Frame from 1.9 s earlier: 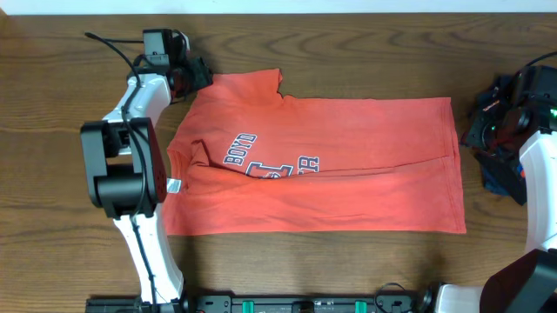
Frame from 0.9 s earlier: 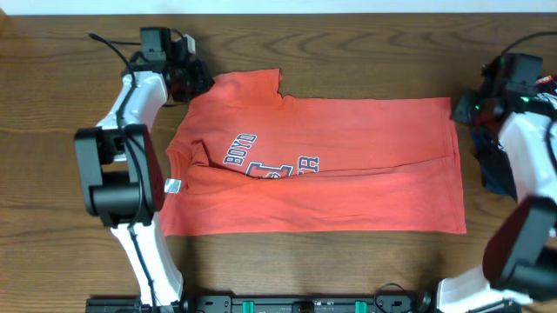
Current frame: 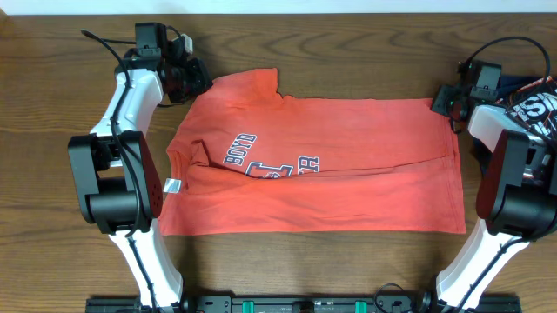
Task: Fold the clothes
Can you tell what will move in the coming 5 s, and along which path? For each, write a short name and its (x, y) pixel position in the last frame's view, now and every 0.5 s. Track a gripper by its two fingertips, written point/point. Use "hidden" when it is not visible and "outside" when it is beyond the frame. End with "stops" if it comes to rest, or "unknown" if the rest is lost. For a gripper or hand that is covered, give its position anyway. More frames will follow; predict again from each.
red T-shirt: (312, 162) (312, 162) (312, 163) (310, 180) (309, 191) (308, 194) stops
robot's left gripper: (210, 83)/(211, 83) (210, 85)/(211, 85) (201, 97)/(202, 97) (198, 132)/(199, 131) (175, 155)/(176, 155) (174, 171)/(175, 170) (173, 182)/(174, 182) (173, 189)/(174, 188) (168, 204)/(180, 200) (219, 157)/(231, 154) (236, 146)/(252, 144)
robot's right gripper: (437, 96)/(451, 101) (443, 101)/(443, 101) (459, 105)/(459, 105) (464, 155)/(464, 155) (483, 183)/(483, 183) (479, 189)/(479, 189) (472, 199)/(473, 199) (471, 198)/(474, 199) (467, 197)/(477, 201) (461, 193)/(475, 198) (461, 192)/(475, 198)

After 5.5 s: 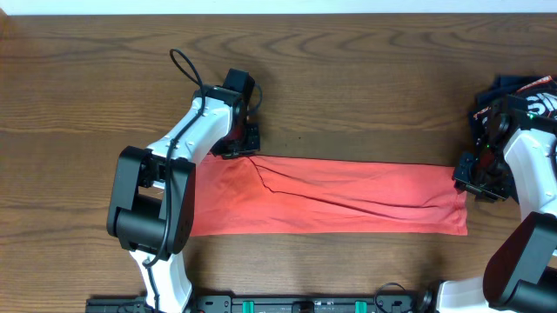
robot's left gripper: (242, 155)/(247, 154) (252, 166)/(252, 166) (288, 185)/(288, 185) (272, 184)/(286, 187) (212, 170)/(219, 169) (196, 194)/(203, 192) (188, 195)/(202, 190) (185, 193)/(201, 187) (179, 183)/(198, 175) stops
robot's right gripper: (461, 192)/(475, 198) (461, 191)/(475, 197) (461, 190)/(475, 196) (461, 190)/(475, 196) (461, 190)/(475, 196) (459, 189)/(478, 197) (450, 192)/(475, 202) (439, 196)/(463, 206) (446, 195)/(446, 195) (468, 166)/(468, 166) (394, 162)/(394, 162)

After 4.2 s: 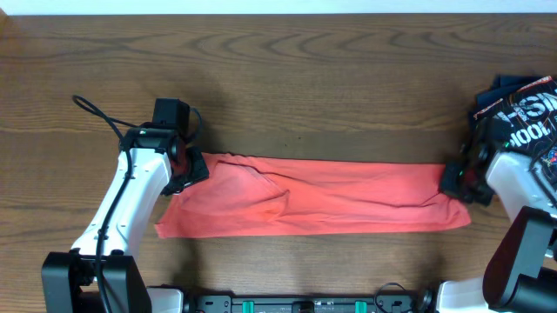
red T-shirt: (309, 197) (303, 195) (297, 194) (294, 194) (292, 194) (292, 194) (292, 194) (292, 194) (294, 193) (285, 187) (257, 175)
robot's left gripper: (179, 183)/(198, 175) (178, 184)/(199, 175) (178, 185)/(199, 176) (178, 185)/(199, 176) (178, 185)/(199, 176) (178, 185)/(199, 176) (173, 192)/(209, 180) (197, 201)/(231, 192) (201, 202)/(229, 194) (210, 194)/(212, 193) (154, 151)/(156, 151)
robot's right gripper: (455, 192)/(455, 192) (432, 161)/(432, 161) (379, 164)/(379, 164) (358, 178)/(358, 178) (341, 181)/(349, 179) (324, 184)/(336, 179) (379, 165)/(398, 165) (392, 163)/(412, 165) (392, 163)/(412, 165) (392, 163)/(412, 165) (406, 162)/(426, 165)

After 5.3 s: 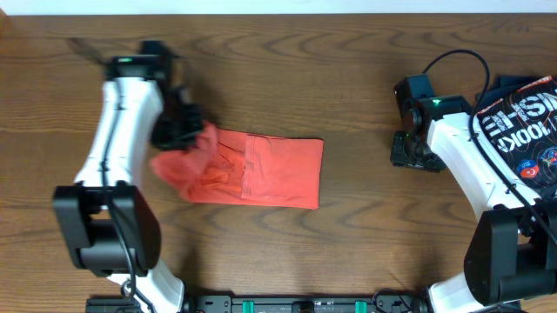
red T-shirt: (242, 169) (273, 174) (276, 174) (279, 171) (279, 171) (280, 170) (283, 167) (284, 165) (284, 165) (287, 165) (294, 164)
robot's left gripper: (201, 147)/(202, 146) (276, 155)/(278, 155) (286, 158)/(300, 159) (241, 124)/(256, 123) (213, 143)/(227, 139) (223, 145)/(237, 142) stops
robot's right gripper: (406, 162)/(426, 165) (406, 162)/(426, 165) (406, 163)/(426, 165) (368, 160)/(385, 158) (316, 166)/(332, 157) (318, 153)/(321, 152) (329, 122)/(338, 121) (313, 146)/(327, 139) (281, 179)/(294, 166) (317, 166)/(317, 166) (368, 162)/(375, 162)

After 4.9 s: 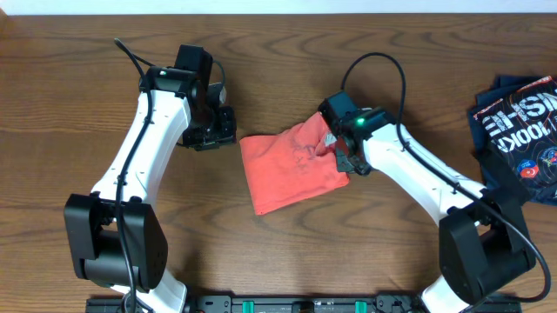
red T-shirt: (293, 164) (298, 163) (299, 163) (299, 162) (299, 162) (296, 163) (287, 167) (315, 141) (463, 93) (520, 104) (532, 127)
robot's left gripper: (220, 145)/(235, 142) (221, 145)/(236, 142) (250, 133)/(267, 133) (242, 155)/(258, 155) (201, 137)/(225, 132) (209, 144)/(234, 139) stops
robot's right gripper: (362, 162)/(370, 162) (344, 145)/(363, 141) (333, 169)/(344, 165) (338, 173)/(349, 170) (359, 145)/(386, 137) (334, 167)/(356, 156) (314, 174)/(317, 172) (342, 149)/(343, 149) (486, 74)/(487, 75) outside outside

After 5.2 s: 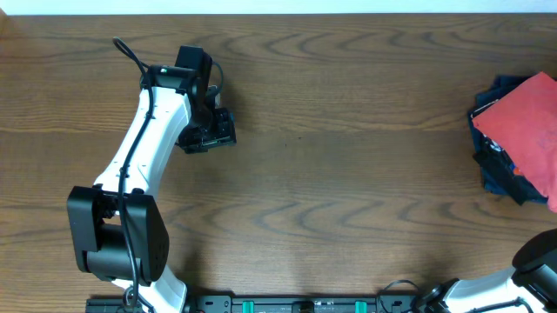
robot's left gripper: (209, 148)/(233, 143) (209, 134)/(236, 131) (189, 122)/(230, 122) (165, 124)/(212, 124) (140, 168)/(193, 168) (135, 191)/(190, 191) stops
robot's right gripper: outside (534, 93)/outside (417, 73)/(462, 69) (430, 85)/(477, 88) (449, 139)/(506, 145) (436, 210)/(490, 218) (436, 209)/(490, 217) (425, 181)/(478, 180) (414, 171)/(466, 166) (424, 173)/(474, 176) (413, 175)/(463, 173)

